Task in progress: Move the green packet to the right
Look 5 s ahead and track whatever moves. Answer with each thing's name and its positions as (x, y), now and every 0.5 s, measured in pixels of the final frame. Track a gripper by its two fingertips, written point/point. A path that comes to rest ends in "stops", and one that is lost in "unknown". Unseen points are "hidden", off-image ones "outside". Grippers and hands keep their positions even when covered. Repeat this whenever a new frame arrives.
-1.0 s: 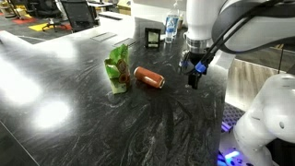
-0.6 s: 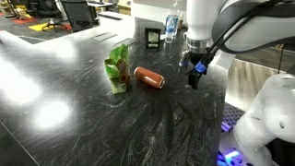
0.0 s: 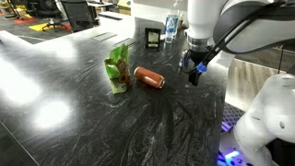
green snack packet: (118, 70) (118, 70) (118, 70) (118, 70) (118, 70) (118, 70) (118, 70) (117, 70) (115, 70) (111, 62) (118, 30)
gripper: (203, 70)/(195, 84) (190, 59)/(182, 70) (174, 53)/(170, 65) (165, 43)/(167, 58) (143, 33)/(149, 48) (123, 37)/(135, 51) (116, 43)/(132, 56) (116, 53)/(125, 60) (120, 55)/(122, 56) (117, 49)/(117, 50) (122, 18)/(122, 18)

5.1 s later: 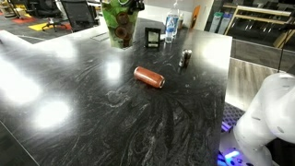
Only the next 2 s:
green snack packet: (120, 22) (149, 29) (164, 48) (170, 54) (170, 54)
gripper: (130, 12)/(130, 13) (156, 20)/(156, 21) (172, 43)/(172, 44) (178, 48)/(176, 51) (186, 35)/(179, 43)

